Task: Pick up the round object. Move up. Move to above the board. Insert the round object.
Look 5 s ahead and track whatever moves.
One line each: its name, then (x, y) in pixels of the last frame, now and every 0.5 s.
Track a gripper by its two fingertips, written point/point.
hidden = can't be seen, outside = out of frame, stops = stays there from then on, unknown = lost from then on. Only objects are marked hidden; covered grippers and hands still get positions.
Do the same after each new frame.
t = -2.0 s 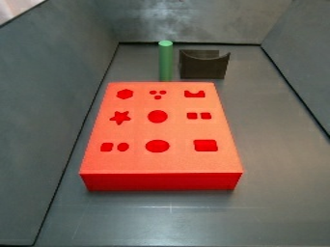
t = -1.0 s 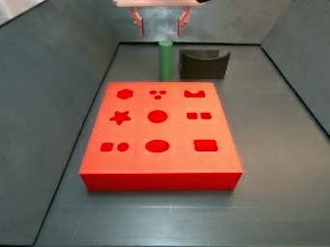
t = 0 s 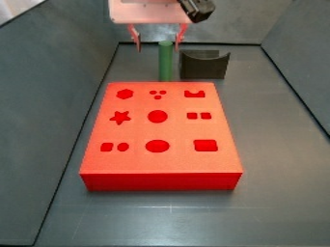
green cylinder peg: (166, 62) (155, 62) (153, 60) (152, 60) (153, 52) (155, 33) (159, 11) (161, 0) hidden hidden hidden
gripper: (175, 51)/(143, 51) (161, 59)/(147, 59) (162, 58)/(148, 59) (161, 59)/(147, 59) (162, 51)/(147, 51) (164, 32)/(149, 33) (168, 6)/(151, 7) outside outside outside outside

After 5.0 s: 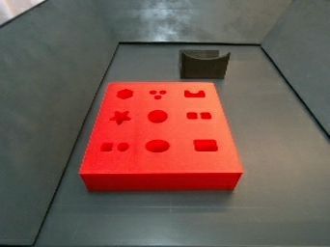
green cylinder peg: hidden (153, 0) (160, 24) (158, 60) (155, 76) (155, 80) (153, 89) (153, 89) stops
gripper: outside outside (177, 21)/(149, 19) (174, 59)/(149, 58) (169, 74)/(145, 74) (168, 77)/(145, 77) (166, 86)/(144, 86) (168, 86)/(146, 86) (168, 88)/(146, 88) (172, 87)/(150, 87) (172, 88)/(150, 88)

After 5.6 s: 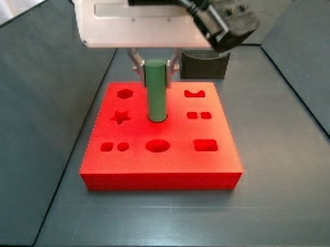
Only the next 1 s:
green cylinder peg: (156, 90) (153, 101) (150, 111)
gripper: (169, 87)/(148, 87) (167, 94)/(145, 94) (163, 107)/(142, 108)

